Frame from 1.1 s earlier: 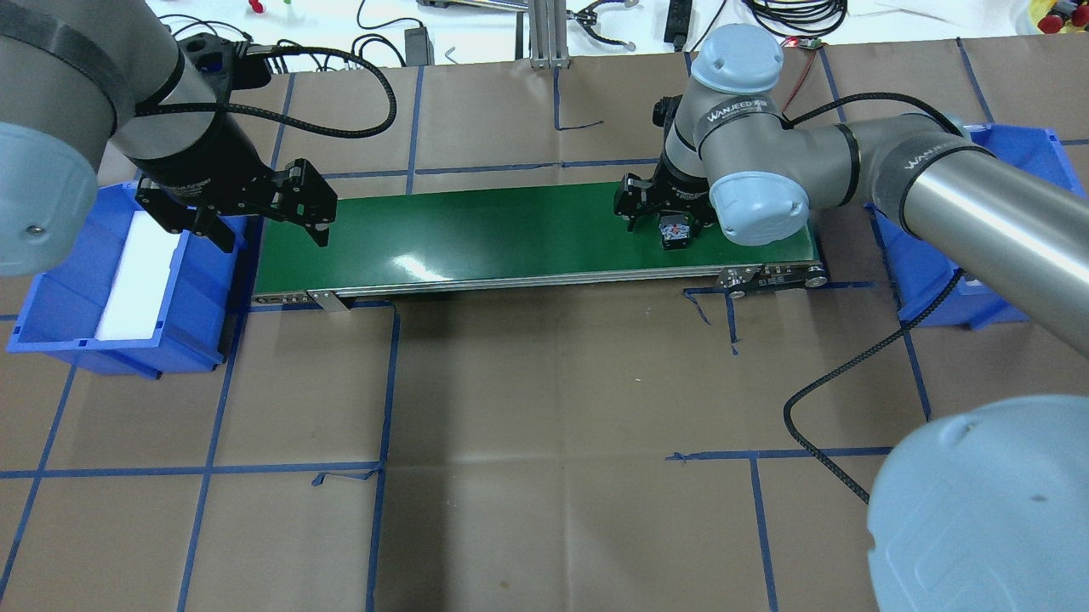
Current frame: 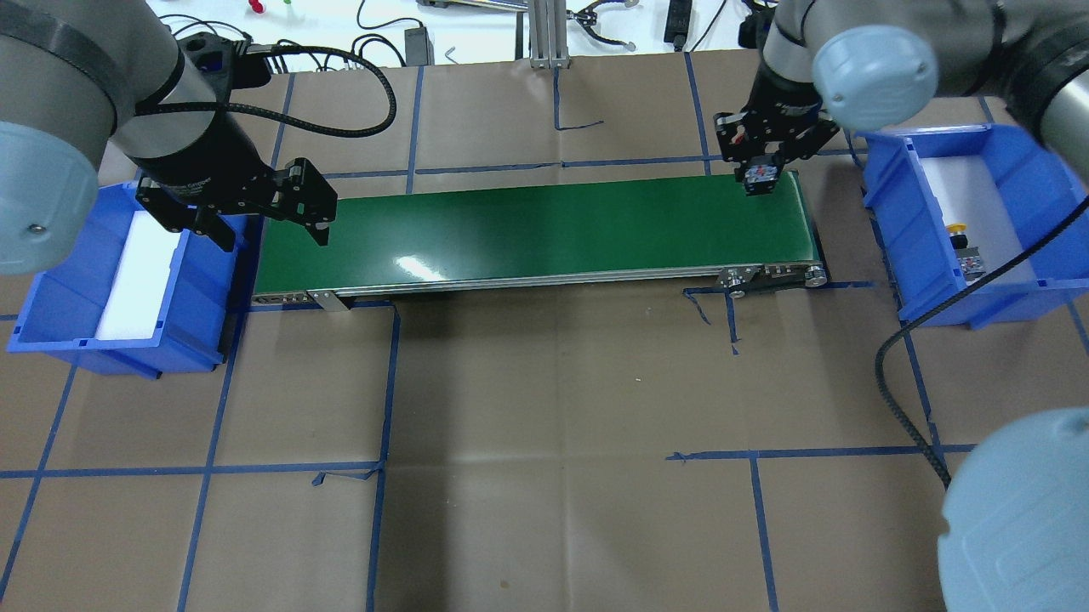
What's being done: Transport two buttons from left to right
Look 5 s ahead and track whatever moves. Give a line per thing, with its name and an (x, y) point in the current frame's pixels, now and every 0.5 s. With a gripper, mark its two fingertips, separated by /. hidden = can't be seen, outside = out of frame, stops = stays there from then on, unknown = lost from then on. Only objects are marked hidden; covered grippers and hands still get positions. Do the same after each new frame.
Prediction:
red-capped push button: (761, 172) (914, 117) (995, 106) (974, 129) (952, 157) (951, 172) (949, 187) stops
robot's right gripper: (739, 179)/(769, 178) (905, 115)/(936, 112) (979, 118)/(1008, 111) (953, 145)/(979, 139) (939, 163)/(964, 159) (941, 178)/(966, 175) (935, 195)/(960, 192) (942, 195)/(972, 191) (941, 175)/(1001, 167) (971, 121)/(1040, 107) (924, 69)/(1003, 47)

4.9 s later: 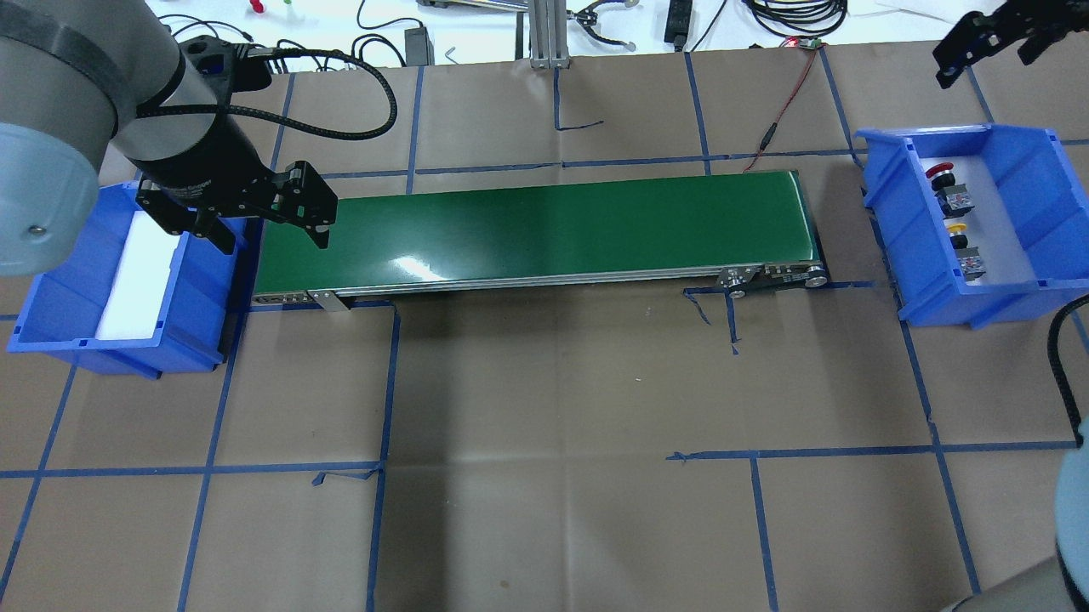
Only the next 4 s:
robot's right gripper: (945, 77)/(1022, 56) (830, 91)/(919, 83) (753, 140)/(849, 138) (754, 167)/(854, 167) (752, 155)/(851, 155) stops

